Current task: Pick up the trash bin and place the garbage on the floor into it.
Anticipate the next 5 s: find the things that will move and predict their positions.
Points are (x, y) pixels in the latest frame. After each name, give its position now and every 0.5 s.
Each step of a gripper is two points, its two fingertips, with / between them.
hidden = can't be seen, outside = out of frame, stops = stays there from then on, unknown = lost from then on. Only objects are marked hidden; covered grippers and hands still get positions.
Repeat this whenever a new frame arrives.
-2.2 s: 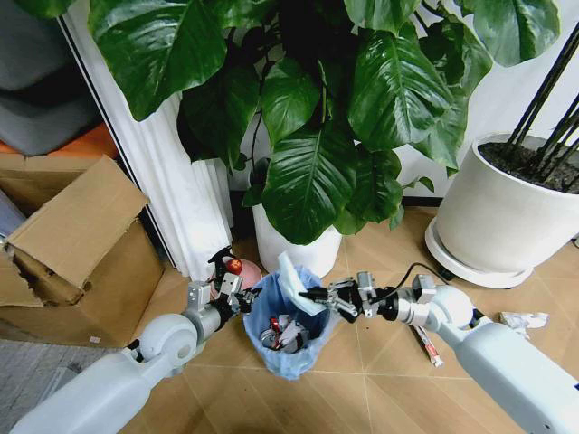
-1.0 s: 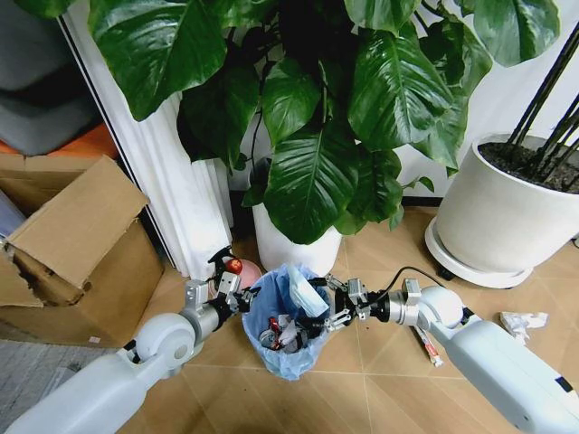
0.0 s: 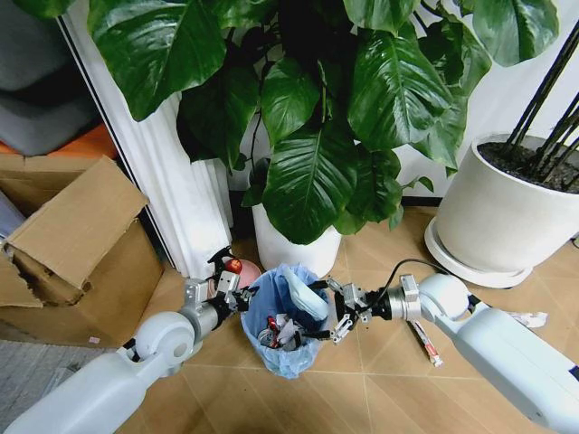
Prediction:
trash bin with blue liner: (285, 319) (287, 318) (288, 318) (287, 316) (280, 313) (269, 315) (261, 313) stops
pale blue packet: (305, 296) (309, 297) (302, 301) (288, 315) (275, 326) (263, 329) (255, 327) stops
robot's left gripper: (256, 288)/(256, 288) (257, 289)/(257, 289) (258, 287)/(258, 287) (258, 284)/(258, 284) (252, 281)/(252, 281) (237, 288)/(238, 288) (225, 286)/(225, 286) (228, 286)/(228, 286) stops
robot's right gripper: (301, 289)/(304, 331) (308, 282)/(300, 317) (302, 295)/(289, 324) (301, 307)/(285, 334) (323, 300)/(307, 327) (364, 277)/(341, 291) (407, 290)/(381, 300) (440, 324)/(411, 329) (448, 340)/(419, 343) (436, 339)/(415, 341) (429, 345)/(424, 345)

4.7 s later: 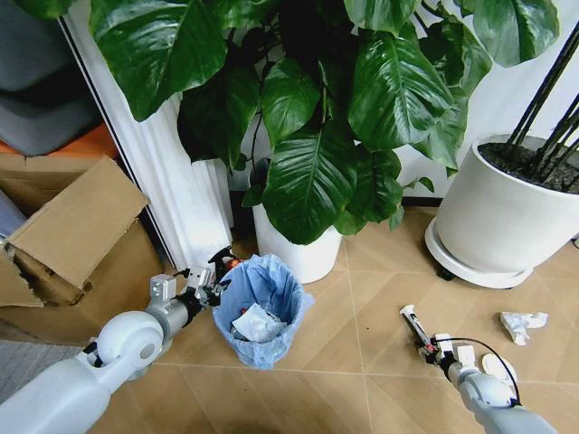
trash bin with blue liner: (260, 310) (262, 311) (270, 320) (280, 325) (281, 325) (280, 322) (277, 318) (265, 313) (259, 317) (259, 321) (261, 322)
pale blue packet: (255, 324) (258, 325) (264, 333) (275, 338) (276, 338) (275, 336) (272, 333) (260, 330) (253, 333) stops
long narrow wrapper: (422, 335) (425, 336) (374, 300) (327, 295) (288, 278) (280, 296) (271, 310) (257, 307) (252, 310) stops
white round lid: (498, 369) (498, 369) hidden hidden (498, 369) (498, 369) (498, 369) hidden (498, 369) (484, 369) (451, 371)
crumpled white tissue: (522, 325) (522, 325) (522, 325) (522, 325) (522, 325) (522, 325) (522, 325) (522, 325) (522, 325) (510, 325) (479, 327)
robot's left gripper: (228, 282)/(228, 282) (230, 283)/(230, 283) (235, 287)/(235, 287) (250, 292)/(250, 292) (250, 292)/(250, 292) (251, 289)/(251, 289) (248, 286)/(248, 286) (233, 282)/(233, 282) (226, 293)/(226, 293) stops
robot's right gripper: (431, 342)/(415, 343) (429, 345)/(428, 345) (398, 316)/(398, 316) (337, 303)/(337, 303) (296, 288)/(296, 288) (285, 289)/(285, 302) (311, 272)/(304, 300) (407, 287)/(382, 299) (461, 331)/(430, 340) (455, 339)/(424, 344) (457, 339)/(425, 345)

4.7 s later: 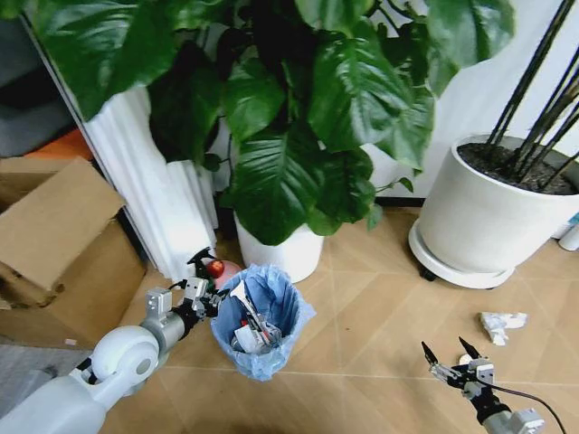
trash bin with blue liner: (260, 321) (262, 322) (264, 324) (266, 326) (268, 328) (267, 334) (268, 332) (269, 328) (269, 326) (269, 324) (267, 322)
pale blue packet: (253, 336) (255, 339) (257, 341) (258, 342) (259, 344) (258, 350) (259, 347) (260, 344) (259, 341) stops
long narrow wrapper: (252, 313) (254, 314) (256, 315) (258, 317) (259, 318) (259, 324) (259, 322) (260, 318) (260, 317) (259, 315) (258, 312)
white round lid: (475, 369) (435, 372) (405, 374) (389, 374) (374, 374) (371, 374) stops
crumpled white tissue: (501, 325) (464, 327) (437, 328) (423, 329) (409, 329) stops
crushed blue paper cup: hidden hidden (566, 414) (550, 415) (535, 416) (532, 416) (532, 416) hidden (532, 416) stops
robot's left gripper: (226, 292)/(226, 292) (227, 292)/(228, 292) (229, 293)/(229, 293) (233, 295)/(233, 295) (234, 297)/(234, 297) (236, 298)/(236, 298) (237, 300)/(237, 300) (237, 295)/(237, 295) (237, 294)/(238, 294) (236, 292)/(236, 292) (235, 290)/(235, 290)
robot's right gripper: (456, 339)/(425, 344) (457, 339)/(425, 344) (455, 337)/(423, 343) (449, 339)/(418, 347) (414, 340)/(392, 362) (404, 378)/(396, 415) (416, 370)/(410, 404) (409, 380)/(408, 417) (379, 383)/(378, 419) (365, 381)/(363, 413) (364, 388)/(363, 402)

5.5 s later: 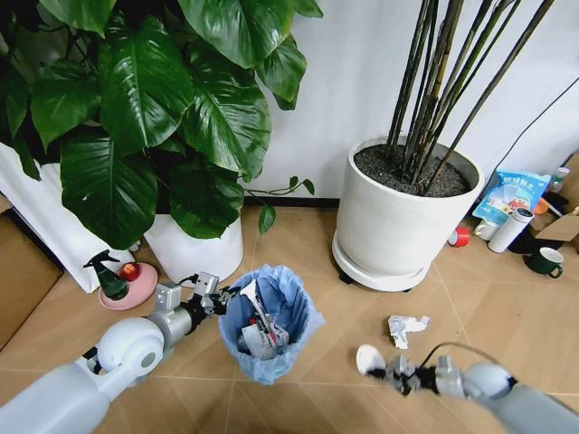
trash bin with blue liner: (268, 323) (274, 323) (280, 324) (284, 324) (280, 322) (276, 320) stops
pale blue packet: (259, 339) (265, 339) (270, 340) (274, 339) (270, 336) (267, 334) stops
long narrow wrapper: (259, 312) (265, 313) (271, 314) (275, 314) (271, 311) (268, 309) stops
white round lid: (371, 361) (336, 337) (302, 313) (274, 294) hidden hidden hidden hidden hidden hidden hidden
robot's left gripper: (237, 289)/(237, 289) (260, 286)/(260, 286) (263, 293)/(263, 293) (253, 289)/(253, 289) (250, 287)/(250, 287) (245, 287)/(245, 287) (245, 285)/(245, 285) stops
robot's right gripper: (367, 376)/(367, 377) (364, 303)/(364, 304) (305, 297)/(305, 297) (275, 310)/(275, 314) (291, 288)/(291, 314) (373, 275)/(360, 299) (397, 285)/(376, 300) (420, 309)/(397, 320) (428, 327)/(403, 331) (417, 328)/(393, 331) (410, 328)/(395, 329)

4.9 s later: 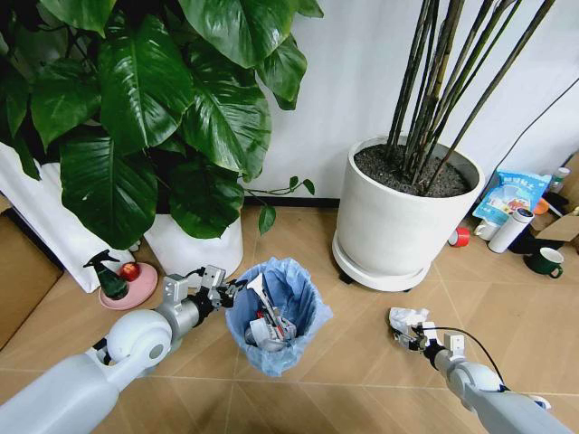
trash bin with blue liner: (275, 316) (276, 316) (275, 318) (275, 321) (279, 326) (295, 328) (305, 327) (304, 327) (282, 322) (280, 316) (286, 318)
pale blue packet: (265, 330) (266, 331) (265, 333) (265, 336) (268, 340) (282, 341) (292, 339) (291, 340) (270, 337) (267, 332) (271, 333)
long narrow wrapper: (266, 306) (267, 307) (266, 308) (266, 311) (270, 315) (286, 316) (296, 316) (295, 315) (272, 312) (270, 307) (274, 309)
crumpled white tissue: (407, 322) (410, 319) (397, 308) (382, 290) (345, 266) (329, 277) (314, 290) (311, 320) (292, 326) (293, 319) (299, 320)
robot's left gripper: (244, 282)/(244, 282) (244, 283)/(244, 283) (245, 282)/(245, 282) (244, 285)/(244, 286) (247, 293)/(247, 293) (262, 291)/(262, 291) (276, 290)/(276, 290) (274, 289)/(274, 289) (257, 290)/(257, 290) (249, 283)/(249, 283) (254, 284)/(254, 284)
robot's right gripper: (411, 328)/(393, 330) (403, 330)/(400, 330) (399, 331)/(399, 331) (386, 316)/(386, 316) (352, 282)/(352, 282) (339, 303)/(339, 303) (326, 313)/(326, 313) (325, 313)/(325, 330) (350, 272)/(341, 301) (432, 318)/(405, 329) (522, 370)/(482, 361)

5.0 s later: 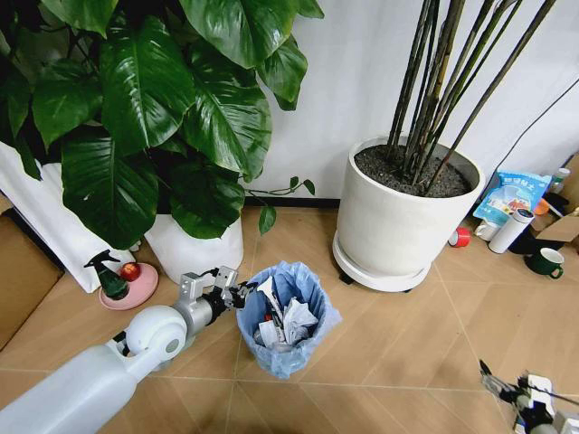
trash bin with blue liner: (286, 318) (284, 317) (282, 315) (281, 314) (280, 314) (279, 317) (287, 327) (300, 333) (312, 328) (309, 324) (282, 319)
pale blue packet: (271, 333) (270, 331) (269, 330) (267, 329) (266, 329) (265, 332) (271, 341) (284, 345) (295, 341) (292, 338) (266, 334)
long narrow wrapper: (274, 309) (273, 308) (271, 306) (269, 305) (269, 305) (268, 308) (276, 316) (290, 321) (301, 317) (297, 314) (271, 311)
crumpled white tissue: (299, 320) (297, 318) (295, 317) (293, 316) (292, 316) (291, 319) (299, 329) (312, 335) (324, 331) (321, 327) (295, 321)
crushed blue paper cup: (532, 416) (532, 416) (532, 416) (532, 416) (534, 414) (491, 356) (394, 281) (365, 284) (342, 294) (315, 305) (281, 320)
robot's left gripper: (254, 284)/(254, 284) (256, 282)/(256, 282) (251, 281)/(251, 281) (249, 281)/(249, 281) (248, 280)/(248, 280) (247, 282)/(247, 282) (256, 292)/(256, 292) (272, 295)/(272, 295) (290, 287)/(290, 287) (288, 287)/(288, 287) (265, 282)/(265, 282)
robot's right gripper: (522, 370)/(482, 361) (554, 424)/(511, 401) (571, 425)/(527, 402) (549, 425)/(525, 413) (537, 422)/(534, 420) (506, 380)/(506, 380) (401, 288)/(401, 288) (369, 290)/(369, 290) (339, 294)/(339, 294) (336, 289)/(333, 301) (368, 274)/(354, 292)

